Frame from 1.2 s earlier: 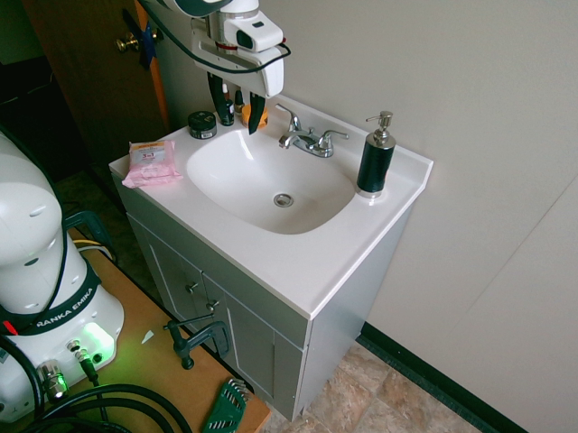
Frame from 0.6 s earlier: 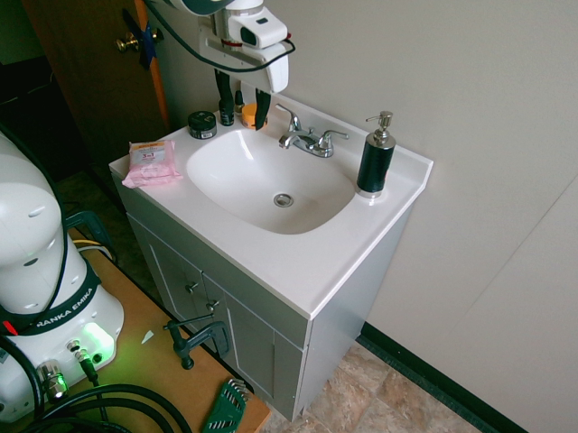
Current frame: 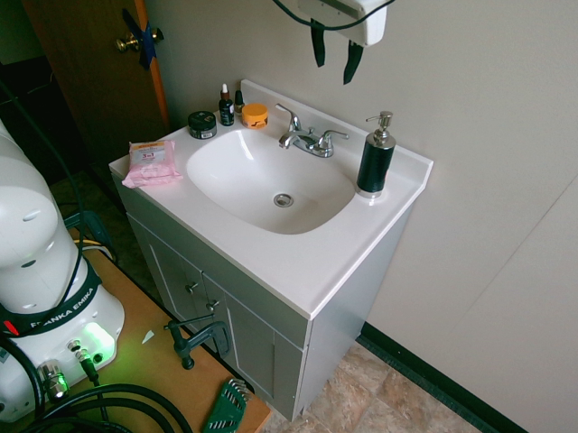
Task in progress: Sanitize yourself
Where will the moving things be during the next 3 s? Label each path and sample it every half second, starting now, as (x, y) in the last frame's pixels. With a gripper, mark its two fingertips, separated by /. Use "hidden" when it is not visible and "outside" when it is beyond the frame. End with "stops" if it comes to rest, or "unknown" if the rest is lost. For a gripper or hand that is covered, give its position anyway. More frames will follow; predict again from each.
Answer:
gripper: (348, 80)/(323, 64) (381, 89)/(363, 73) (391, 100)/(381, 91) (390, 109)/(390, 109) (386, 118)/(386, 118) (354, 92)/(354, 92) (314, 118)/(312, 116)

